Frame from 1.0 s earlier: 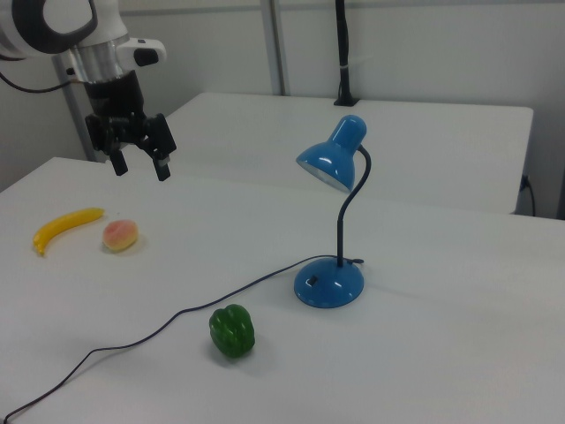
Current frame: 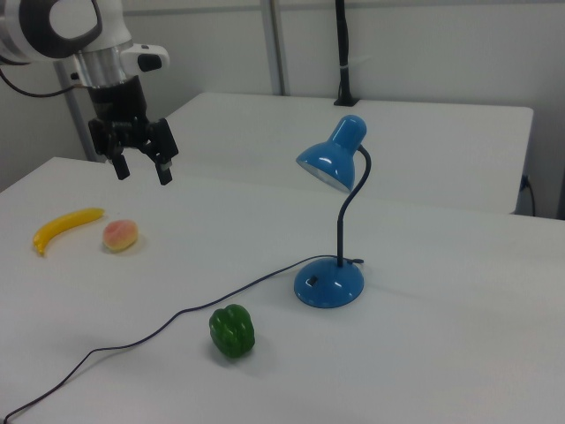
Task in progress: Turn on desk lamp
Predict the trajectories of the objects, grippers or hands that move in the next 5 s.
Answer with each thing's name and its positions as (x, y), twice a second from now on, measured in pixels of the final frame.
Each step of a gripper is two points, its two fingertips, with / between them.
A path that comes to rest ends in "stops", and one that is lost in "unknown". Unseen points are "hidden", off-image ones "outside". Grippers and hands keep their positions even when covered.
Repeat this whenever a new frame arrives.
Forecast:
black robot gripper: (124, 178)/(166, 183) (133, 184)/(161, 188) (143, 191)/(156, 193) (167, 210)/(172, 211) (208, 244)/(213, 244) (248, 270)/(252, 269) (285, 283)/(289, 281) (304, 278)/(308, 276) (309, 280)/(312, 277) (311, 282)/(314, 279) (313, 281)/(317, 279)

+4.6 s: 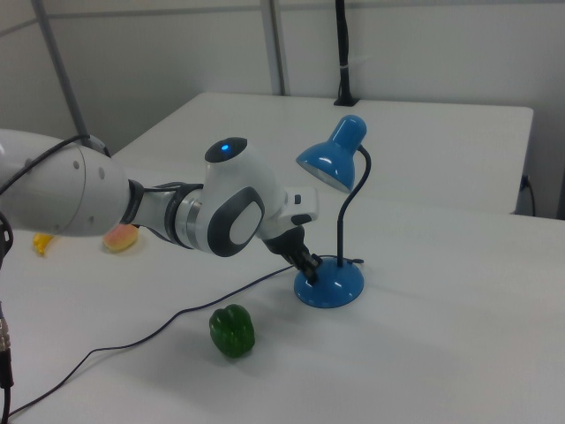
black robot gripper: (312, 283)/(315, 280) (314, 281)/(318, 278) (317, 279)/(321, 277) (318, 278)/(322, 276) (318, 278)/(322, 276) (318, 278)/(321, 276) (318, 279)/(322, 276) (318, 279)/(322, 276) (312, 278)/(317, 274) (289, 273)/(294, 270) (260, 263)/(267, 261)

